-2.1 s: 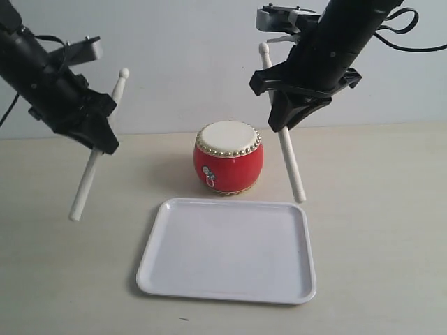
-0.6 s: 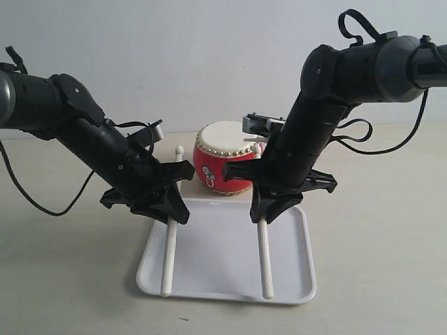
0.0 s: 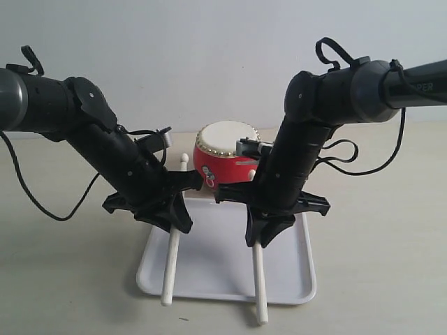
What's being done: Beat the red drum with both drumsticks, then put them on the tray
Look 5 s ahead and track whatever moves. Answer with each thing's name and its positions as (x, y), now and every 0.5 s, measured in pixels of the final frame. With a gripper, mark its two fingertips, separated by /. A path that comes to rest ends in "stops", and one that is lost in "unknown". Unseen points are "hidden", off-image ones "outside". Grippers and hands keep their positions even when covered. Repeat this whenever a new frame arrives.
white wooden drumstick: (175, 230) (174, 231) (173, 233) (173, 234) (172, 253) (172, 269) (193, 274) (217, 274) (225, 274) stops
white wooden drumstick: (258, 248) (258, 256) (245, 265) (234, 271) (226, 271) (221, 271) (225, 271) (234, 271) stops
robot's left gripper: (180, 231)/(190, 228) (179, 231)/(189, 229) (178, 234)/(188, 232) (178, 234)/(188, 232) (177, 238)/(187, 236) (177, 271)/(187, 269) (180, 259)/(193, 254) (178, 259)/(197, 253) (177, 261)/(194, 256) (150, 232)/(150, 232) (57, 138)/(58, 138)
robot's right gripper: (247, 242)/(258, 243) (248, 252)/(259, 253) (244, 247)/(261, 249) (242, 246)/(263, 249) (244, 242)/(266, 244) (246, 246)/(268, 248) (246, 246)/(268, 248) (247, 248)/(269, 250) (254, 245)/(274, 246) (312, 159)/(312, 159) (417, 159)/(417, 159)

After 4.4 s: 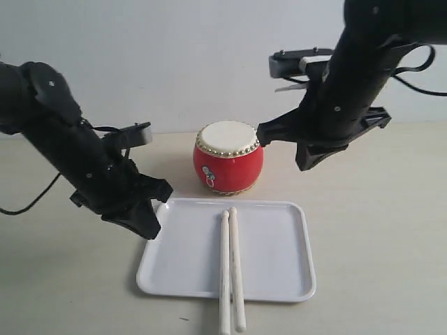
robot's left gripper: (157, 236)/(157, 236) (84, 160)/(84, 160) outside outside outside outside outside outside outside outside outside
robot's right gripper: (301, 167)/(301, 167) (394, 150)/(394, 149) outside outside stops

